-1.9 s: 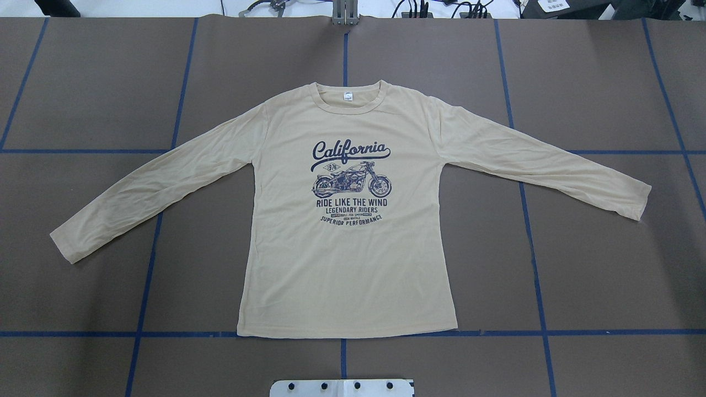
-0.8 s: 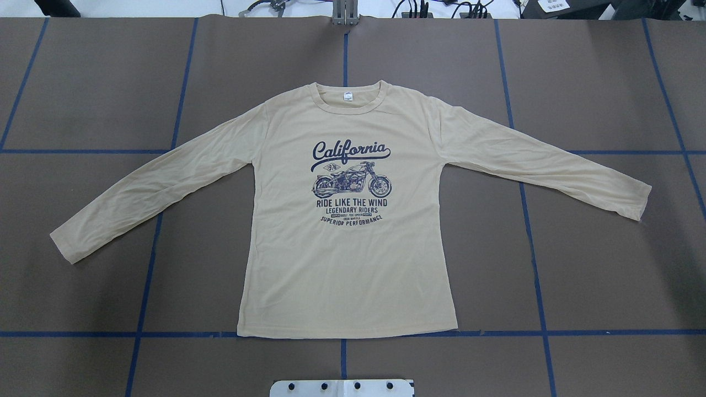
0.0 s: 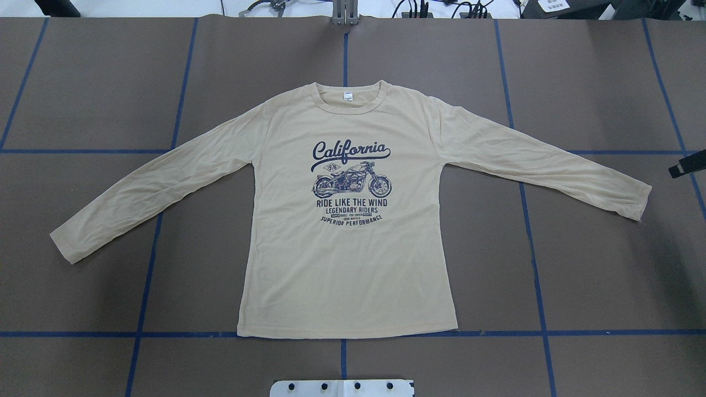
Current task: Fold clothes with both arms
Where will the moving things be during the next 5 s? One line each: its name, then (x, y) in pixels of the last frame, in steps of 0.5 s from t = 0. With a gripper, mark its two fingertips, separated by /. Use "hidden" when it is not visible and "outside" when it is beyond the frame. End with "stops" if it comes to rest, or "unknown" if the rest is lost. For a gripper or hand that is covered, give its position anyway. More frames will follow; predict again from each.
robot's right gripper: (672, 173)/outside (641, 181)/(673, 171) (631, 188)/(662, 177) (637, 198)/(668, 188) (633, 203)/(664, 193) (629, 205)/(658, 194) (632, 207)/(658, 197) (632, 200)/(648, 194) (635, 193)/(647, 189) (639, 187)/(646, 184) (638, 188)/(653, 183)

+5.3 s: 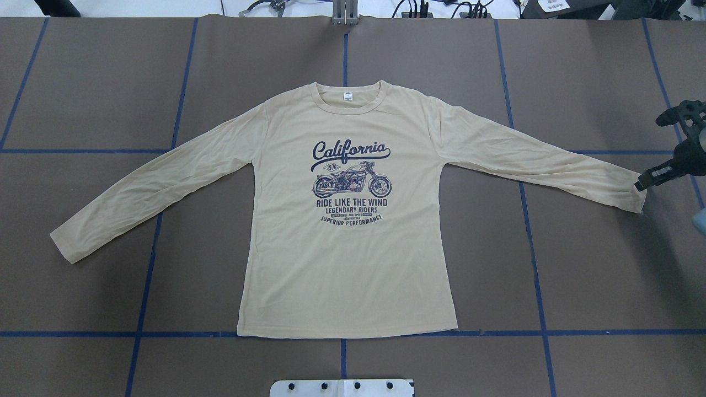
cream long-sleeve printed shirt: (347, 202) (347, 202) (347, 202) (347, 202) (345, 202) (339, 202) (332, 203) (328, 204) (324, 205) stops
robot's right gripper: (638, 187)/(654, 182) (637, 190)/(654, 185) (638, 192)/(654, 187) (643, 189)/(644, 189) (643, 184)/(644, 183) (621, 158)/(621, 158) (509, 124)/(510, 124) (426, 79)/(427, 79) (339, 76)/(340, 76) (311, 92)/(312, 92) (296, 115)/(296, 115)

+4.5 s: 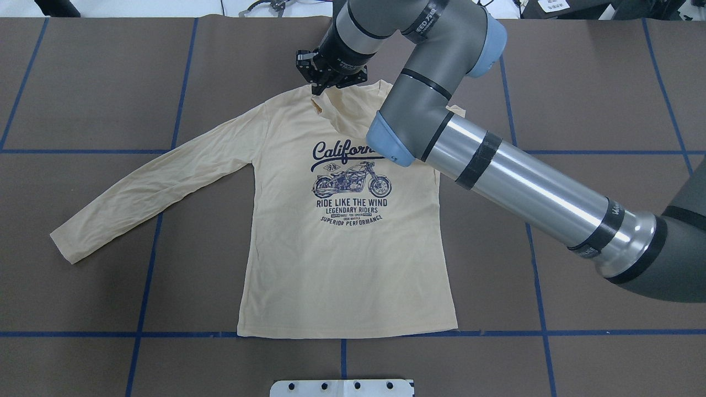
robot's left gripper: outside outside outside outside outside outside/(23, 130) (29, 194)/(69, 187) (47, 229)/(86, 220) (37, 238)/(78, 229) (44, 243)/(79, 236) (52, 242)/(76, 237)
robot's right gripper: (313, 91)/(314, 91) (295, 113)/(296, 113) (299, 128)/(300, 128) (293, 127)/(298, 127) (262, 108)/(299, 121) (301, 108)/(345, 122) (406, 123)/(452, 127) (448, 127)/(495, 130) stops

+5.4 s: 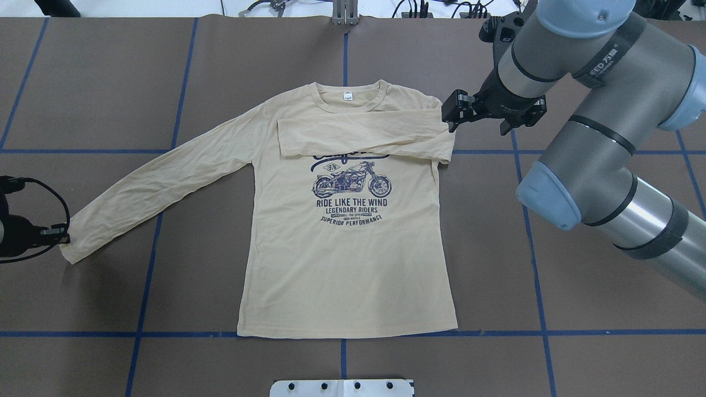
cream long-sleeve printed shirt: (321, 207) (322, 207) (328, 205) (338, 205) (345, 206) (347, 208) stops
robot's left gripper: (65, 239)/(69, 238) (79, 232)/(79, 232) (124, 192)/(124, 192) (203, 110)/(203, 110) (316, 63)/(316, 63) (390, 82)/(390, 82) (390, 114)/(390, 114) (428, 167)/(428, 166) (444, 187)/(444, 187) (430, 155)/(430, 155) (413, 144)/(413, 144)
robot's right gripper: (452, 128)/(499, 131) (456, 131)/(503, 133) (488, 148)/(535, 147) (522, 164)/(568, 159) (541, 169)/(588, 163) stops

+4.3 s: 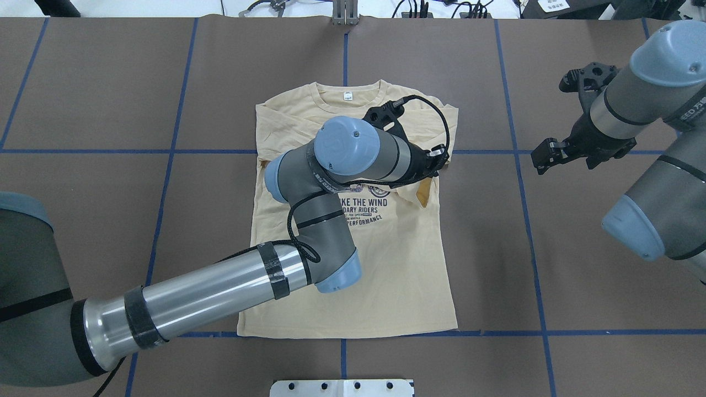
robot's left gripper: (434, 171)/(435, 171) (422, 143)/(422, 143) (392, 145)/(392, 144) (351, 144)/(377, 127) (307, 152)/(341, 130) (255, 190)/(293, 173) (250, 227)/(289, 215) (250, 232)/(289, 220) stops
robot's right gripper: (540, 170)/(586, 165) (539, 170)/(585, 164) (538, 169)/(584, 164) (536, 169)/(582, 164) (502, 176)/(547, 173) (430, 222)/(473, 227) (405, 282)/(448, 287) (421, 298)/(464, 302) (418, 316)/(461, 318) (425, 318)/(458, 320) (434, 320)/(457, 321)

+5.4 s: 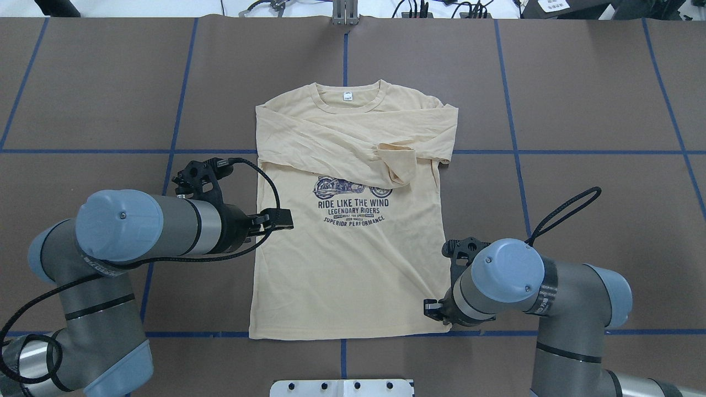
robot's left gripper: (251, 235)/(290, 223) (250, 236)/(289, 224) (244, 276)/(285, 265) (229, 305)/(272, 296) (233, 324)/(271, 318) (241, 346)/(273, 341) (240, 339)/(272, 334) (239, 330)/(271, 326) (239, 332)/(269, 327) (241, 332)/(267, 328) (257, 331)/(259, 330)
robot's right gripper: (442, 320)/(452, 320) (444, 315)/(445, 315) (440, 311)/(441, 311) (440, 305)/(441, 305) (439, 302)/(440, 302) stops

